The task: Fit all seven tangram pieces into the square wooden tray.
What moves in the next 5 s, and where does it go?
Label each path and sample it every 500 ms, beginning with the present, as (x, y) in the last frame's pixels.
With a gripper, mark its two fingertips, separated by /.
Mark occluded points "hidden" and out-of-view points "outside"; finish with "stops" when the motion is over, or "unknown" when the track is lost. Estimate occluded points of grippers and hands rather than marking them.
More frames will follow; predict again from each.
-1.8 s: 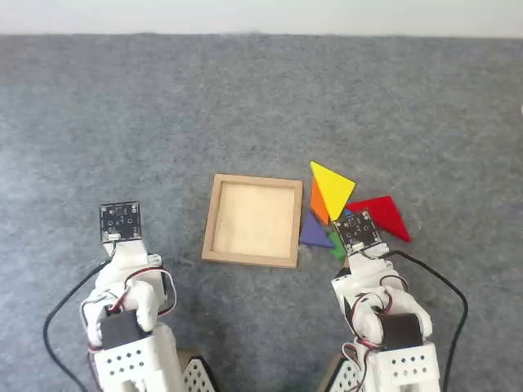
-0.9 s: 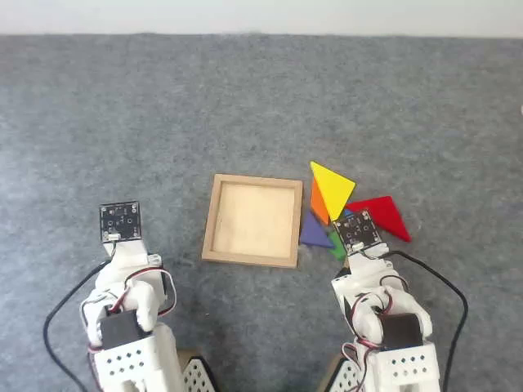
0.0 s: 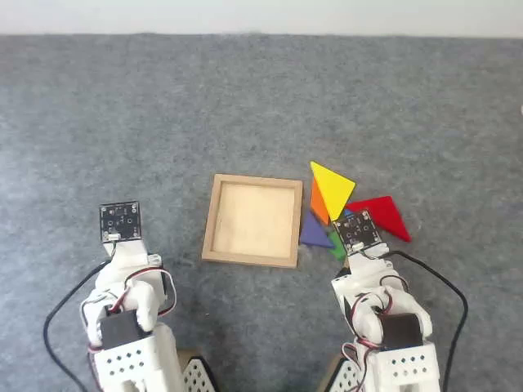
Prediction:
right gripper: (355, 279)/(364, 276) (355, 279)/(364, 276) (355, 279)/(364, 276) (355, 279)/(364, 276) (355, 279)/(364, 276) (353, 274)/(362, 271) (343, 248)/(352, 245) (333, 222)/(343, 218) (327, 207)/(341, 201) (322, 194)/(342, 186) (323, 191)/(350, 182)

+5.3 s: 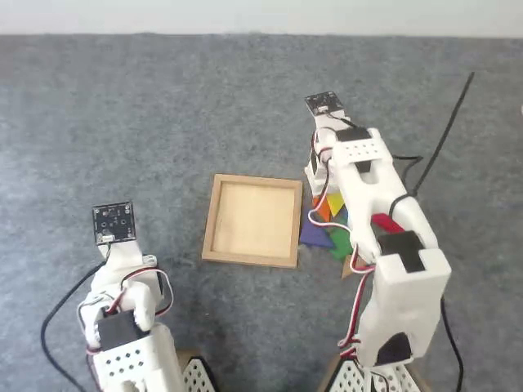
large yellow triangle: (333, 189) (337, 188) (343, 187) stops
right gripper: (324, 189)/(355, 180) (328, 189)/(357, 182) (335, 195)/(357, 185) (338, 197)/(356, 181) (342, 198)/(354, 177) (343, 200)/(352, 176) (338, 202)/(345, 177) (333, 203)/(340, 177) (336, 199)/(345, 174) (337, 198)/(347, 174) (339, 195)/(350, 171)

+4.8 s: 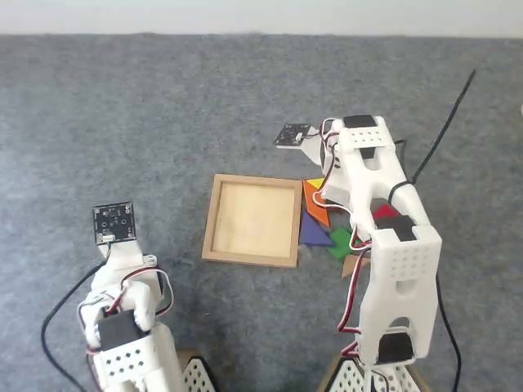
large yellow triangle: (341, 187) (342, 182) (344, 183) (344, 177) (345, 177) (345, 176) (348, 174) (360, 182) stops
right gripper: (337, 197)/(349, 173) (341, 192)/(352, 167) (348, 187)/(360, 164) (343, 189)/(355, 163) (345, 184)/(352, 159) (344, 180)/(349, 156) (343, 180)/(350, 156) (353, 176)/(361, 155) (374, 175)/(382, 156) (373, 179)/(381, 159) (372, 180)/(382, 157)

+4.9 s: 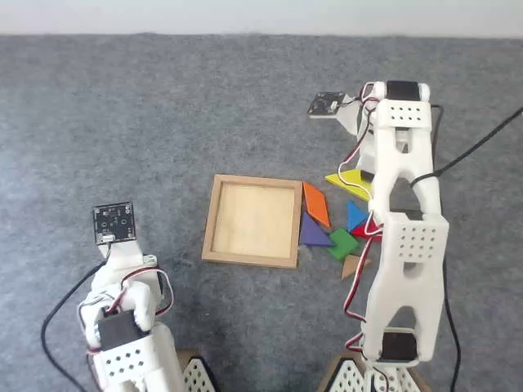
large yellow triangle: (361, 183) (361, 183) (361, 183) (361, 183) (360, 182) (360, 182) (361, 181) (362, 181) (355, 184) (309, 192) (247, 210)
right gripper: (373, 176)/(383, 154) (365, 197)/(378, 170) (359, 204)/(373, 176) (357, 194)/(371, 168) (357, 191)/(370, 167) (357, 191)/(370, 167) (359, 190)/(372, 166) (360, 190)/(373, 165) (348, 189)/(367, 171) (299, 191)/(323, 187) (237, 205)/(266, 211)

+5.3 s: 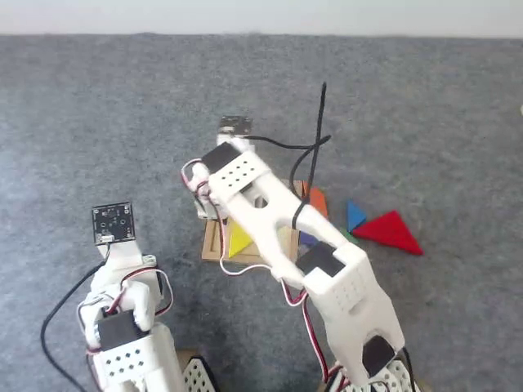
large yellow triangle: (243, 224) (243, 224) (242, 223) (235, 219) (230, 216) stops
right gripper: (227, 218)/(261, 225) (243, 225)/(271, 223) (261, 230)/(272, 225) (243, 228)/(252, 221) (241, 227)/(250, 220) (243, 231)/(251, 222) (289, 235)/(296, 226) (373, 238)/(380, 230) (390, 243)/(394, 227) (385, 245)/(392, 217) (388, 241)/(395, 210)

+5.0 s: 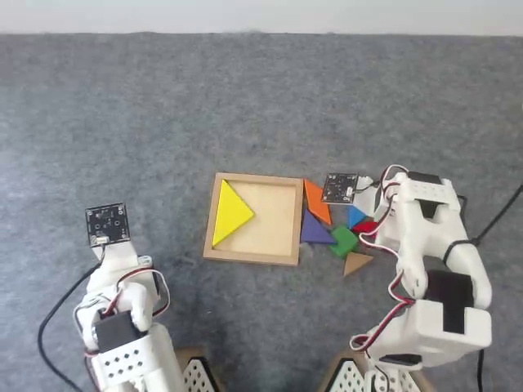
large red triangle: (390, 230) (394, 231) (394, 231) (391, 229) (369, 222) (366, 221) (362, 222) (358, 223) (355, 225) hidden hidden
small blue triangle: (355, 214) (355, 214) (355, 214) (355, 214) (345, 203) (344, 207) (341, 204) (338, 202) (335, 200) hidden hidden
green square: (344, 241) (345, 241) (345, 241) (344, 240) (339, 241) (339, 241) (338, 244) (336, 246) (335, 249) stops
right gripper: (388, 241)/(395, 210) (403, 230)/(410, 202) (400, 240)/(409, 211) (404, 240)/(414, 212) (405, 230)/(414, 207) (366, 230)/(369, 207) (370, 231)/(372, 207) (373, 232)/(375, 208) (377, 233)/(378, 209) (359, 230)/(364, 211) (336, 231)/(342, 214)

